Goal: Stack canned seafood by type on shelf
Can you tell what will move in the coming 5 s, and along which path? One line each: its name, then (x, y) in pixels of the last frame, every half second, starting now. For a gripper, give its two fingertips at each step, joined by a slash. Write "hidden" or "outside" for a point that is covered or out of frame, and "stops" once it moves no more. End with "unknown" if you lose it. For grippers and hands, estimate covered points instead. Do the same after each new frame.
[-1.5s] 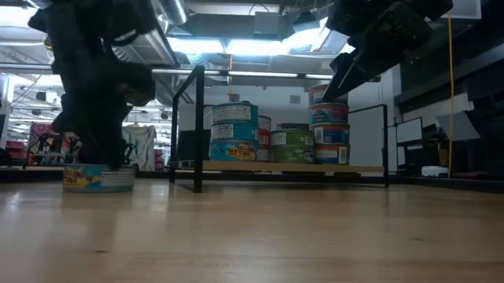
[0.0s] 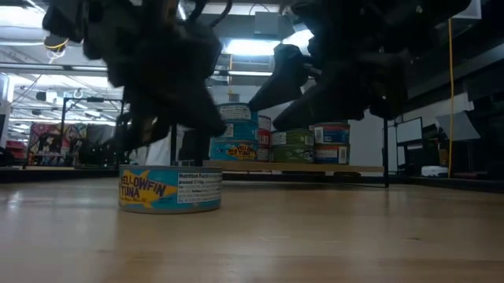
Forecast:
blue yellowfin tuna can: (170, 189) (170, 189) (170, 189) (170, 189) (170, 189) (178, 189) (191, 189) (183, 186) (200, 175) (238, 154) (264, 127)
robot's left gripper: (217, 136)/(217, 136) (186, 73)/(185, 70) (153, 149)/(115, 127) (150, 164)/(121, 166) (143, 162)/(115, 171) (142, 177)/(113, 190) (154, 174)/(146, 178) (153, 173)/(153, 174) (184, 157)/(184, 157) (231, 126)/(231, 126) (267, 92)/(267, 92)
robot's right gripper: (274, 119)/(249, 103) (276, 124)/(251, 107) (276, 124)/(251, 107) (275, 124)/(251, 108) (275, 124)/(251, 107) (276, 125)/(251, 109) (278, 127)/(252, 110) (278, 127)/(252, 110) (273, 128)/(252, 110) (292, 128)/(267, 111) (314, 135)/(283, 117)

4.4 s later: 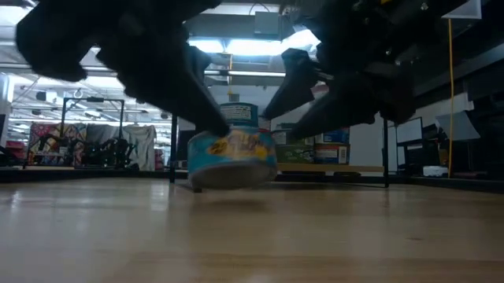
blue yellowfin tuna can: (232, 159) (259, 132) (285, 106) (288, 108) (296, 101) (303, 94) (309, 87) (301, 74) (262, 49) (241, 68) (239, 78)
robot's left gripper: (223, 133)/(223, 133) (262, 98)/(262, 98) (283, 73)/(283, 73) (288, 76)/(288, 76) (297, 68)/(297, 68) (309, 51)/(309, 51) (313, 44)/(313, 44) (316, 2)/outside outside (249, 8)/(251, 7) (243, 28)/(245, 28)
robot's right gripper: (288, 132)/(264, 114) (310, 140)/(280, 122) (334, 109)/(302, 96) (345, 97)/(312, 76) (340, 93)/(309, 72) (334, 92)/(308, 71) (330, 88)/(317, 79) (317, 80)/(307, 69) (274, 51)/(270, 38) (250, 68)/(248, 57) (246, 81)/(245, 70)

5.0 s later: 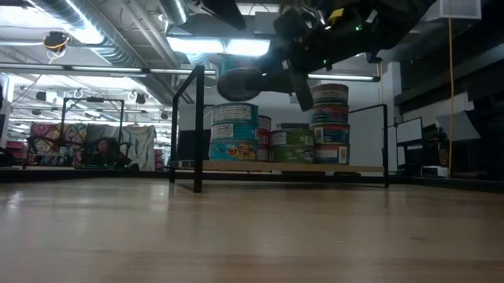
blue yellowfin tuna can: (239, 78) (238, 78) (238, 80) (241, 86) (244, 90) (244, 90) (244, 90) (244, 90) (243, 89) (240, 91) (236, 96)
robot's left gripper: (243, 28)/(245, 28) (243, 33)/(244, 32) (243, 33)/(244, 32) (243, 32)/(244, 32) (243, 32)/(244, 32) (246, 31)/(248, 30) (256, 46)/(257, 44) (263, 61)/(265, 61) (263, 64)/(264, 63) (261, 65)/(262, 65) (258, 68)/(259, 68)
robot's right gripper: (246, 81)/(245, 70) (246, 81)/(244, 70) (248, 86)/(245, 75) (248, 88)/(245, 77) (252, 95)/(248, 84) (252, 95)/(248, 84) (252, 95)/(249, 84) (253, 98)/(248, 81) (251, 96)/(245, 76) (246, 85)/(242, 65) (245, 80)/(239, 60)

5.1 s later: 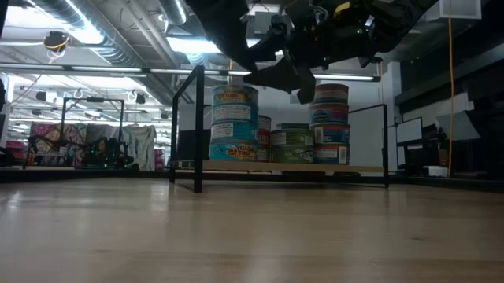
robot's left gripper: (255, 70)/(256, 71) (251, 55)/(252, 54) (239, 8)/(240, 6) (233, 18)/(233, 15) (242, 22)/(243, 18) (249, 13)/(250, 9) stops
robot's right gripper: (244, 76)/(239, 56) (242, 72)/(241, 51) (272, 63)/(269, 37) (329, 42)/(324, 23) outside outside outside outside outside outside outside

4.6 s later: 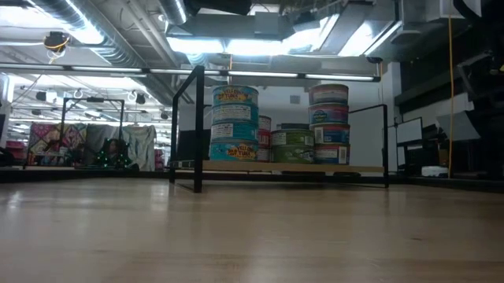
red and blue Wild Planet can: hidden hidden (450, 145) (442, 145) (429, 146) (417, 146) (395, 146) (383, 146) (372, 144) (361, 139) (358, 135)
robot's left gripper: (249, 11)/(250, 7) (249, 11)/(250, 7) (249, 10)/(250, 6) (250, 7)/(251, 2) (287, 11)/(285, 7) (330, 70)/(329, 74) (357, 95)/(361, 111) (361, 98)/(367, 115) (357, 107)/(361, 125) (356, 111)/(354, 136) (354, 114)/(351, 134)
robot's right gripper: outside outside (475, 127)/(475, 127) (455, 104)/(455, 104) (433, 109)/(433, 109) (421, 106)/(421, 106) (396, 104)/(396, 104) (379, 104)/(379, 104) (373, 102)/(373, 102) (360, 93)/(360, 93) (361, 87)/(361, 87)

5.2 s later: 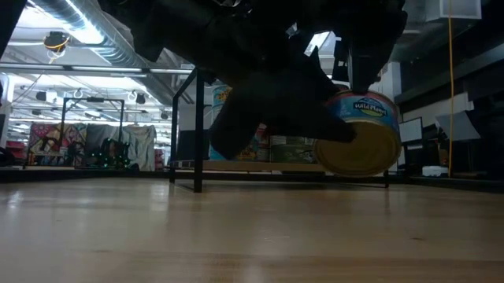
red and blue Wild Planet can: (358, 134) (359, 132) (360, 93) (361, 53) (355, 29) (327, 60) (325, 69) stops
robot's left gripper: (355, 113)/(352, 133) (356, 110)/(353, 131) (369, 87)/(369, 105) (389, 6)/(397, 21) (356, 10)/(360, 27) (332, 49)/(335, 64) (327, 60)/(329, 74) stops
robot's right gripper: (361, 86)/(361, 86) (365, 81)/(364, 84) (381, 26)/(372, 46) outside outside (372, 40)/(374, 37) (333, 35)/(333, 36) (321, 55)/(322, 55) stops

